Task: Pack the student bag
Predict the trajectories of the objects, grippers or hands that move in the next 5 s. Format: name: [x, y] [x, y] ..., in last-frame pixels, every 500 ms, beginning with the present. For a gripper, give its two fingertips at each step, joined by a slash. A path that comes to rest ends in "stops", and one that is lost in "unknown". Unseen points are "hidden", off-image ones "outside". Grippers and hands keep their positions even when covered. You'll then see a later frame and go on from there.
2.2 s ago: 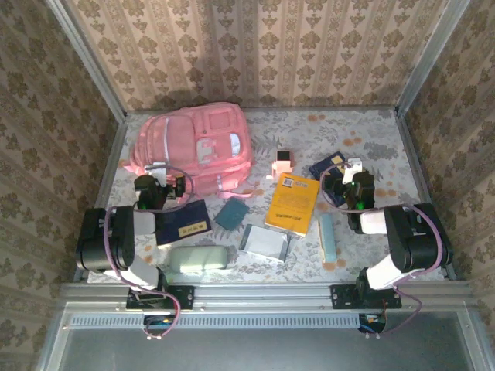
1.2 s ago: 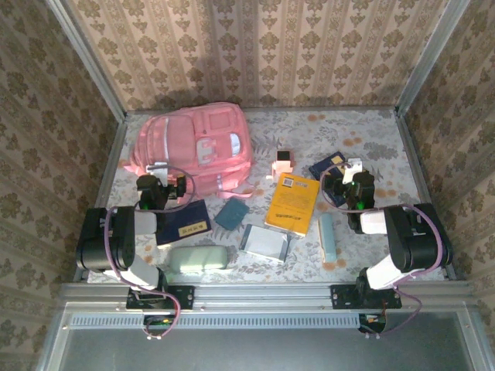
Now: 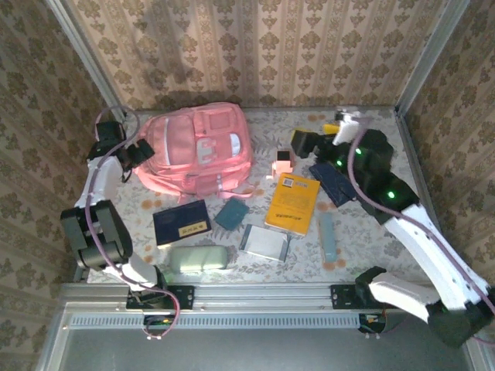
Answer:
pink backpack: [193, 149] [195, 149] [199, 147] [203, 145] [211, 141] [220, 137] [230, 134] [245, 136] [257, 138] stops
pink pencil sharpener: [282, 164] [282, 164] [282, 164] [282, 164] hidden hidden hidden hidden [316, 177] stops
yellow book: [292, 204] [292, 204] [292, 204] [292, 204] [293, 204] [293, 205] [294, 206] [297, 210] [300, 214] stops
navy book with yellow label: [336, 179] [336, 179] [336, 179] [336, 179] [336, 179] [336, 179] [336, 179] [340, 179] [344, 179] stops
robot's left gripper: [124, 168]/[146, 153] [149, 165]/[162, 154] [158, 160]/[163, 155] [165, 157]/[176, 149] [173, 154]/[175, 153] [176, 140]/[177, 139] [197, 127]/[198, 127] [212, 126]/[213, 125] [227, 127]/[227, 127] [233, 127]/[233, 127] [233, 127]/[234, 126]
robot's right gripper: [296, 131]/[324, 128] [275, 169]/[293, 167] [276, 177]/[292, 175] [276, 179]/[291, 177] [277, 179]/[291, 177] [279, 176]/[294, 175] [255, 159]/[268, 160] [247, 142]/[261, 143] [235, 139]/[246, 143] [238, 115]/[247, 121] [236, 117]/[240, 121]

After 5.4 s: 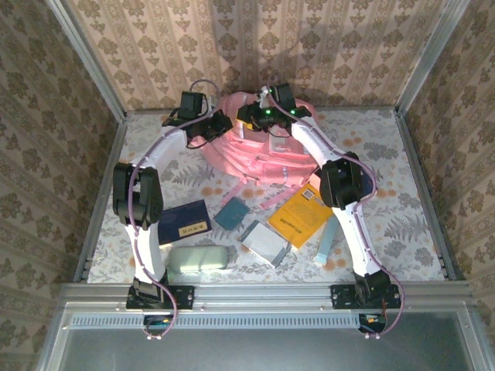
robot's left gripper: [233, 127]/[234, 127] [226, 132]/[236, 125] [239, 158]/[248, 159] [236, 182]/[245, 184] [237, 180]/[246, 182] [239, 180]/[242, 180] [236, 179]/[236, 179] [233, 177]/[233, 177] [233, 175]/[234, 175] [232, 174]/[233, 174] [238, 177]/[239, 177]
robot's right gripper: [234, 119]/[238, 124] [236, 123]/[237, 123] [238, 115]/[238, 115] [241, 111]/[242, 111] [241, 111]/[241, 112] [239, 114]/[239, 115] [239, 115]/[243, 120] [255, 124]/[270, 130] [268, 119]/[287, 118] [289, 127]/[311, 120] [300, 185]/[321, 178]

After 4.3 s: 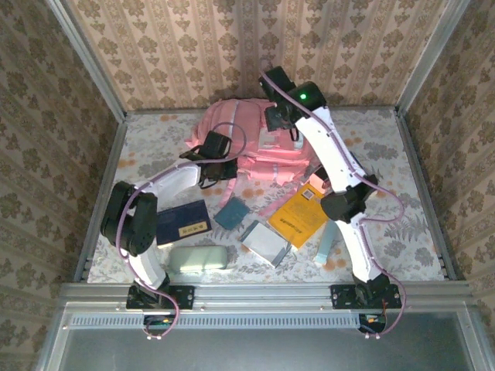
robot's left gripper: [232, 172]/[232, 172] [236, 175]/[236, 175] [239, 178]/[240, 178] [240, 178]/[240, 178] [240, 174]/[240, 174] [229, 175]/[229, 175] [234, 178]/[244, 178] [239, 179]/[247, 174] [247, 175]/[252, 171] [249, 174]/[253, 172] [250, 178]/[254, 175]
robot's right gripper: [276, 122]/[297, 118] [300, 165]/[321, 154] [268, 181]/[285, 189] [262, 170]/[271, 183] [270, 158]/[272, 161] [282, 158]/[283, 160] stops

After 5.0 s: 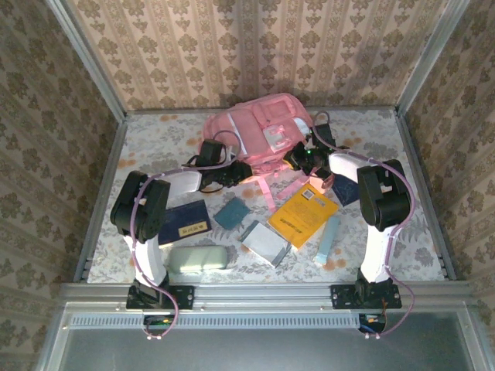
pink backpack: [258, 136] [257, 137] [256, 137] [256, 137] [257, 137] [261, 138] [261, 136] [261, 140] [263, 141] stops
robot's left gripper: [250, 177]/[254, 175] [251, 180]/[251, 180] [254, 183]/[257, 182] [252, 184]/[253, 184] [239, 181]/[240, 181] [219, 174]/[219, 173] [221, 164]/[222, 164] [223, 167]/[224, 167] stops
robot's right gripper: [283, 161]/[284, 162] [283, 161]/[284, 162] [283, 162]/[283, 163] [283, 162]/[283, 163] [285, 162]/[286, 163] [291, 156]/[292, 156] [291, 144]/[304, 149] [278, 135]/[297, 135] [240, 167]/[247, 156] [233, 162]/[238, 155] [238, 163]/[238, 163]

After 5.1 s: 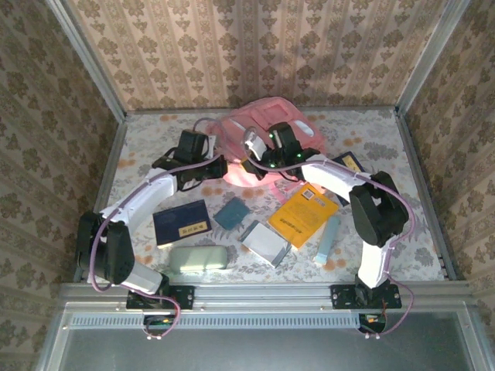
pink backpack: [267, 143] [268, 148] [268, 153] [271, 157] [278, 159] [282, 159] [285, 159] [284, 159] [278, 159] [273, 160] [272, 160]
pink pencil sharpener: [321, 179] hidden hidden hidden hidden hidden hidden hidden [341, 179] stops
robot's left gripper: [224, 168]/[225, 168] [204, 162]/[205, 161] [202, 161]/[203, 161] [226, 163]/[226, 162] [235, 168]/[236, 168] [232, 169]/[233, 169] [227, 159]/[227, 158] [228, 144]/[229, 144] [195, 141]/[204, 135] [209, 167]/[217, 156] [221, 162]/[224, 156]
robot's right gripper: [242, 164]/[242, 163] [250, 170]/[250, 169] [253, 183]/[257, 167] [239, 184]/[244, 164] [240, 170]/[245, 156] [250, 166]/[250, 165] [262, 166]/[262, 165] [270, 164]/[270, 163] [248, 170]/[248, 169] [232, 174]/[232, 173] [231, 175]/[231, 174]

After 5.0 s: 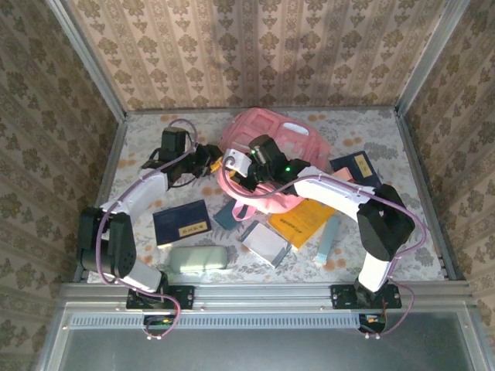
pink backpack: [272, 160] [273, 162] [272, 160] [271, 157] [271, 153] [270, 151] stops
robot's left gripper: [221, 162]/[224, 156] [224, 153]/[224, 153] [226, 141]/[226, 141] [227, 136]/[227, 136] [229, 125]/[229, 125] [225, 121]/[227, 118] [206, 131]/[216, 122] [246, 163]/[263, 162] [301, 212]/[319, 220] [316, 224]/[335, 235] [319, 230]/[337, 242]
robot's right gripper: [231, 175]/[231, 174] [231, 188]/[238, 166] [244, 176]/[251, 161] [252, 163]/[255, 159] [253, 176]/[265, 157] [271, 170]/[286, 159] [276, 178]/[294, 170] [318, 173]/[340, 175] [384, 180]/[398, 198] [384, 183]/[396, 202] [382, 186]/[394, 204]

